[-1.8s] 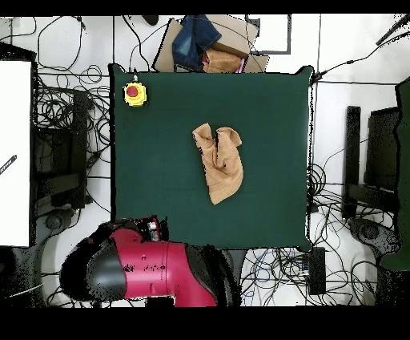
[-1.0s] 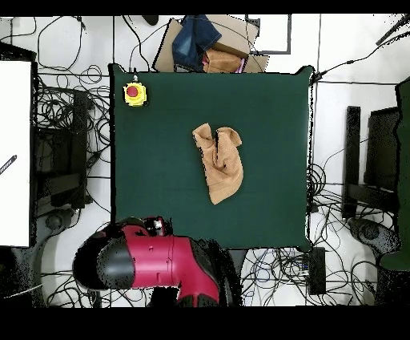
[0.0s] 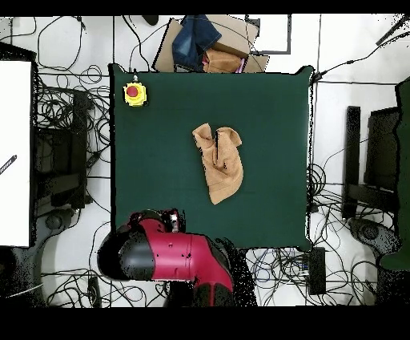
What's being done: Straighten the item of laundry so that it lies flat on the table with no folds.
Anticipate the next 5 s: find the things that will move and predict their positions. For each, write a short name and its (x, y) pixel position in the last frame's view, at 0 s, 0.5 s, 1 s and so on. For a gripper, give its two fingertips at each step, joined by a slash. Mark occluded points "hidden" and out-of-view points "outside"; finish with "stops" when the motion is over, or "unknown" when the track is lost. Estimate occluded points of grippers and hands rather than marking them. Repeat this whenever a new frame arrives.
gripper: (159, 210)/(173, 208) (179, 211)/(194, 210) (194, 220)/(208, 220) (203, 222)/(217, 222) (199, 220)/(213, 218) (194, 226)/(207, 224) (191, 232)/(203, 230) (196, 231)/(208, 229) (201, 213)/(213, 211) (200, 192)/(212, 190) (201, 187)/(213, 185)

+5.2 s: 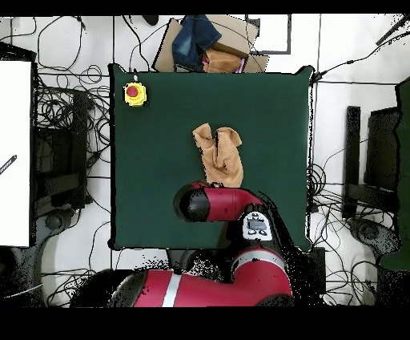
gripper: (202, 187)/(214, 186) (207, 186)/(218, 185) (210, 181)/(221, 180) (212, 172)/(224, 171) (217, 158)/(229, 156) (220, 152)/(232, 151) (221, 160)/(232, 159) (218, 171)/(228, 170) stops

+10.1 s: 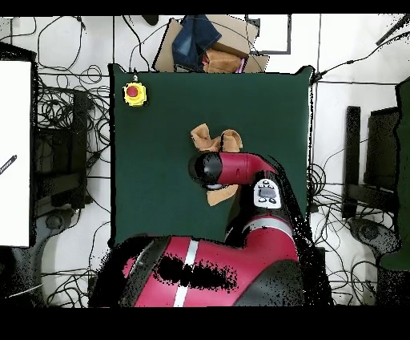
gripper: (214, 171)/(225, 169) (213, 177)/(224, 176) (210, 180)/(221, 179) (207, 184)/(218, 182) (206, 187)/(216, 185) (207, 190)/(217, 188) (209, 196)/(219, 193) (210, 195)/(220, 193) (214, 195)/(224, 192) (215, 195)/(225, 192) (222, 196)/(222, 196)

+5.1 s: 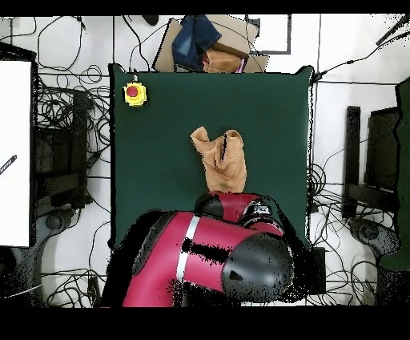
gripper: (222, 197)/(222, 197) (224, 198)/(224, 198) (224, 195)/(224, 195) (224, 195)/(224, 195) (223, 200)/(223, 200) (221, 200)/(221, 200) (223, 201)/(223, 201) (229, 197)/(229, 197) (227, 194)/(227, 194) (222, 195)/(231, 194) (220, 196)/(231, 193)

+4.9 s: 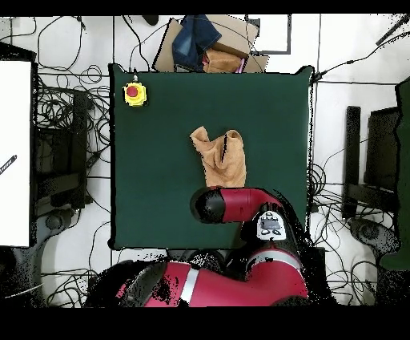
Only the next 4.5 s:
gripper: (220, 196)/(231, 193) (217, 197)/(228, 194) (214, 196)/(224, 194) (214, 202)/(224, 199) (213, 203)/(223, 201) (213, 204)/(223, 202) (212, 204)/(221, 202) (212, 206)/(222, 203) (213, 204)/(223, 201) (213, 203)/(223, 200)

